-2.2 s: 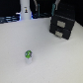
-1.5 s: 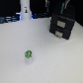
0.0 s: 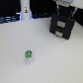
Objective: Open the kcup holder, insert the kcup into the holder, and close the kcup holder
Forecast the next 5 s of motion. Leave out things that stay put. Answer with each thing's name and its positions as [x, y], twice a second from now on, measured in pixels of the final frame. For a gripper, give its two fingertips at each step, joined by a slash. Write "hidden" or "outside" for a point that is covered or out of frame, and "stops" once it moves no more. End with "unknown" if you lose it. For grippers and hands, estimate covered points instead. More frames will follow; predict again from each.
black k-cup holder drawer with silver handle: [63, 22] [63, 22] [63, 22] [63, 22] [63, 22] [63, 22] [63, 22] [62, 23] [62, 25] [61, 27] [61, 29]
robot gripper: [58, 15]/[69, 19] [58, 20]/[69, 24] [58, 22]/[68, 26] [57, 22]/[68, 26] [57, 23]/[67, 27] [56, 25]/[66, 28] [57, 25]/[65, 28] [57, 26]/[65, 29] [56, 29]/[64, 33] [54, 33]/[64, 37] [53, 37]/[63, 41]

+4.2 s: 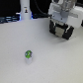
black k-cup holder drawer with silver handle: [62, 26] [61, 28] [61, 30] [60, 31] stops
robot gripper: [55, 31]/[64, 34] [54, 35]/[63, 39] [52, 38]/[62, 43] [51, 40]/[62, 46] [49, 40]/[62, 48] [42, 41]/[55, 53] [38, 42]/[46, 56] [34, 43]/[37, 60] [31, 45]/[32, 63] [27, 48]/[27, 66] [27, 49]/[26, 67]

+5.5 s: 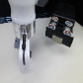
white k-cup with green lid: [29, 57] hidden hidden hidden [35, 45] [44, 30] [52, 19] [58, 17] [63, 16] [65, 17] [65, 18]
robot gripper: [26, 51]/[25, 68] [27, 53]/[27, 65] [29, 54]/[28, 62] [29, 53]/[29, 61] [34, 42]/[35, 50] [42, 25]/[45, 32] [51, 15]/[56, 20] [56, 13]/[62, 18] [60, 13]/[67, 16] [62, 13]/[69, 17] [62, 15]/[69, 18]

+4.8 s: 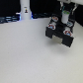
white k-cup with green lid: [66, 17] [64, 20] [64, 21] [63, 19] [62, 22] [62, 22] [62, 22] [62, 23] [61, 25] [61, 26] [61, 27]
robot gripper: [62, 14]/[70, 17] [61, 18]/[68, 20] [61, 18]/[68, 21] [60, 16]/[67, 19] [59, 19]/[66, 22] [59, 20]/[66, 23] [59, 19]/[66, 22] [58, 21]/[66, 24] [58, 22]/[66, 25] [58, 21]/[69, 25] [58, 21]/[71, 24]

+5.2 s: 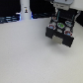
black k-cup holder drawer with silver handle: [60, 31] [60, 31] [60, 31] [60, 31] [60, 30] [61, 29] [61, 27] [62, 24] [62, 23] stops
robot gripper: [58, 20]/[72, 24] [56, 26]/[70, 31] [54, 31]/[69, 39] [52, 36]/[67, 45] [52, 40]/[66, 45] [54, 39]/[67, 42] [58, 35]/[69, 37] [62, 31]/[73, 32] [64, 28]/[74, 29] [65, 25]/[76, 25] [67, 26]/[78, 26]

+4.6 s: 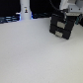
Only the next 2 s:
robot gripper: [66, 24]/[77, 24] [68, 26]/[78, 26] [69, 27]/[80, 27] [69, 27]/[79, 27] [70, 26]/[79, 26]

